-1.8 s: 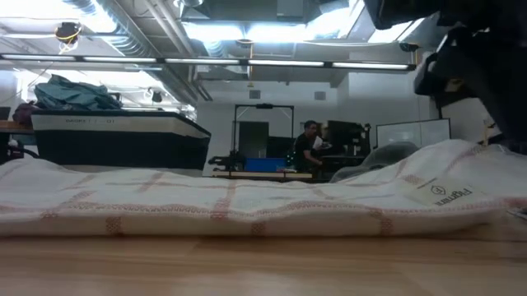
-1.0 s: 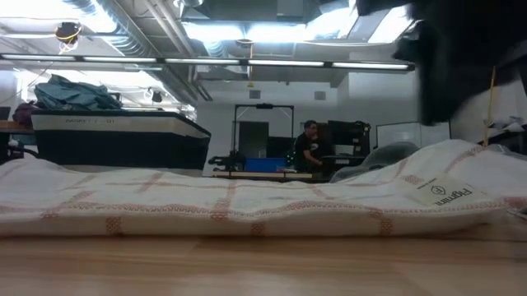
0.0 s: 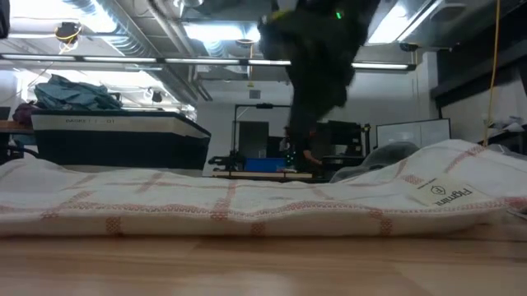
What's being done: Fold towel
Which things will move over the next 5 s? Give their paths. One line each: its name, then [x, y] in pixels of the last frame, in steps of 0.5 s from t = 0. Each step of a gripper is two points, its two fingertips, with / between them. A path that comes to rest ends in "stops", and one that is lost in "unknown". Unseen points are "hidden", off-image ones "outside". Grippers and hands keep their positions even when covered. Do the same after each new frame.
white towel with red stripes: [251, 201] [251, 205] [259, 217] [272, 214] [272, 214] [274, 201] [264, 201] [243, 214] stops
left gripper: outside [0, 156]/[0, 152] [72, 191]/[81, 187] [147, 173]/[154, 170] [112, 158]/[120, 154] [99, 181]/[107, 178] [139, 179]/[148, 175] [185, 163]/[195, 158] [154, 73]/[161, 69] [42, 0]/[65, 3] [16, 2]/[51, 16]
right gripper: [289, 152]/[299, 150] [311, 196]/[324, 196] [313, 201]/[328, 201] [303, 189]/[317, 189] [302, 160]/[314, 163] [343, 192]/[357, 192] [314, 183]/[329, 185] [246, 159]/[260, 163] [309, 55]/[318, 59] [326, 36]/[335, 38] [324, 43]/[334, 40]

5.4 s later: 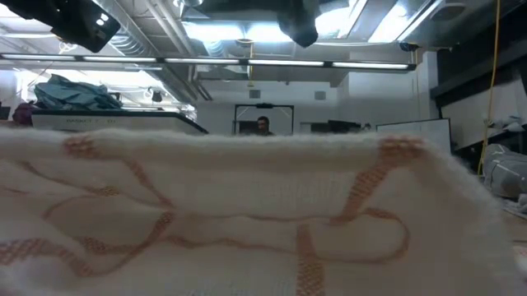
white towel with red stripes: [240, 215] [240, 215] [240, 215] [240, 215] [240, 215] [240, 215] [240, 215] [246, 216] [240, 210] [206, 194] [206, 169]
left gripper: [0, 8]/[31, 20] [0, 9]/[30, 20] [0, 10]/[29, 20] [5, 19]/[37, 32] [23, 60]/[69, 75] [15, 124]/[62, 126] [0, 174]/[19, 169] [0, 210]/[0, 200] [3, 222]/[7, 211] [12, 222]/[23, 215] [16, 222]/[33, 218]
right gripper: [301, 46]/[310, 44] [290, 48]/[299, 46] [279, 49]/[288, 48] [279, 62]/[294, 59] [289, 99]/[325, 89] [331, 131]/[372, 126] [394, 170]/[474, 187] [399, 200]/[487, 222] [372, 212]/[445, 234] [323, 217]/[362, 231] [293, 220]/[313, 230]

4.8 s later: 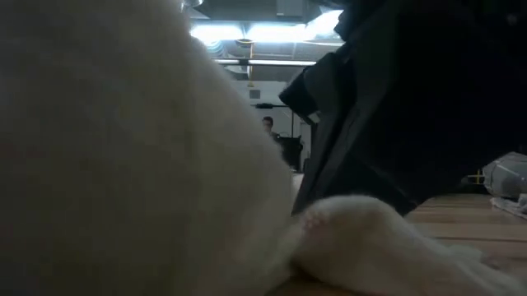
white towel with red stripes: [185, 185] [237, 144] [240, 134] [231, 132] [222, 130] [225, 147] [231, 168] [234, 176] stops
left gripper: [16, 222]/[33, 218] outside outside outside [115, 33]/[126, 29] [134, 79]/[144, 74] [158, 136]/[168, 132] [176, 163]/[191, 157] [161, 116]/[202, 112] [142, 109]/[164, 112] [156, 175]/[175, 169]
right gripper: [293, 220]/[313, 230] outside outside outside [346, 0]/[358, 0] [346, 57]/[357, 56] [346, 127]/[356, 125] [346, 157]/[356, 154] [335, 119]/[347, 114] [274, 60]/[282, 63] [268, 131]/[283, 134]

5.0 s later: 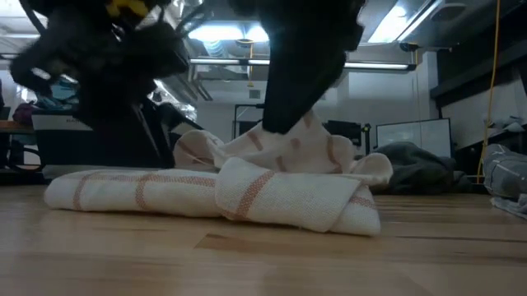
white towel with red stripes: [236, 178] [238, 184] [241, 189] [241, 190] [241, 190] [241, 190] [241, 190] [241, 191] [228, 174] [205, 145] [183, 115]
left gripper: [156, 175]/[175, 169] [204, 169]/[216, 165] [228, 159]/[239, 154] [195, 129]/[227, 122] [140, 116]/[179, 115] [91, 130]/[128, 135] [55, 174]/[119, 167] [49, 203]/[119, 186] outside outside outside
right gripper: [268, 131]/[283, 134] [270, 157]/[280, 158] [298, 167]/[307, 165] [306, 138]/[316, 137] [300, 119]/[310, 121] [299, 124]/[310, 128] [294, 150]/[308, 154] [295, 200]/[310, 205] outside outside outside

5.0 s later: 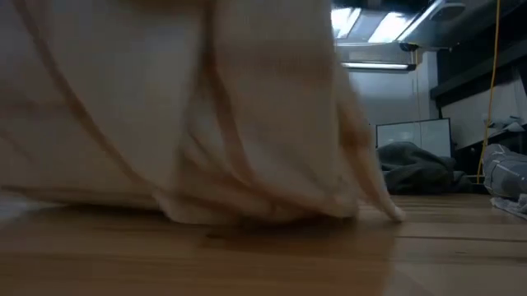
white towel with red stripes: [183, 115] [196, 138] [209, 161] [233, 187] [251, 188] [251, 187] [252, 190] [253, 193] [256, 196] [255, 194] [249, 190]
left gripper: outside outside [138, 119]/[147, 113] [138, 151]/[149, 148] [133, 160]/[148, 158] [166, 107]/[173, 104] [156, 137]/[168, 133] [146, 167]/[162, 163] [140, 185]/[159, 181] [146, 154]/[161, 150] [141, 96]/[151, 94]
right gripper: outside outside [325, 119]/[338, 121] [343, 165]/[356, 165] [355, 174]/[379, 173] [343, 101]/[371, 102] [332, 137]/[357, 136] [320, 172]/[342, 170] [347, 194]/[368, 192] [385, 155]/[407, 155] [355, 86]/[369, 90]

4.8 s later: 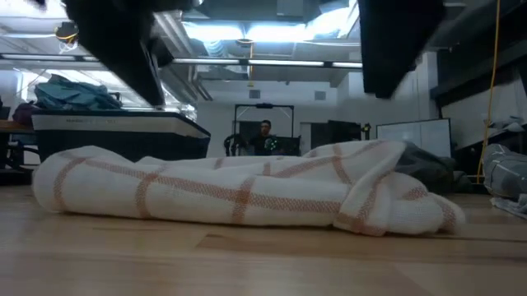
white towel with red stripes: [249, 190] [249, 190] [249, 190] [249, 190] [249, 190] [249, 190] [249, 190] [255, 190] [283, 190] [316, 191] [336, 191]
left gripper: [154, 107]/[164, 104] [122, 81]/[131, 77] [133, 87]/[142, 87] [144, 94]/[154, 97] [97, 113]/[106, 114] [57, 142]/[69, 138] [47, 171]/[65, 163] [53, 209]/[98, 180] [97, 202]/[139, 175] [151, 183]/[178, 165] [184, 170]/[204, 156]
right gripper: [368, 94]/[385, 99] [335, 75]/[345, 77] [344, 80]/[354, 82] [352, 84]/[362, 86] [354, 96]/[369, 95] [339, 119]/[354, 116] [316, 146]/[325, 144] [313, 155]/[321, 154] outside outside outside

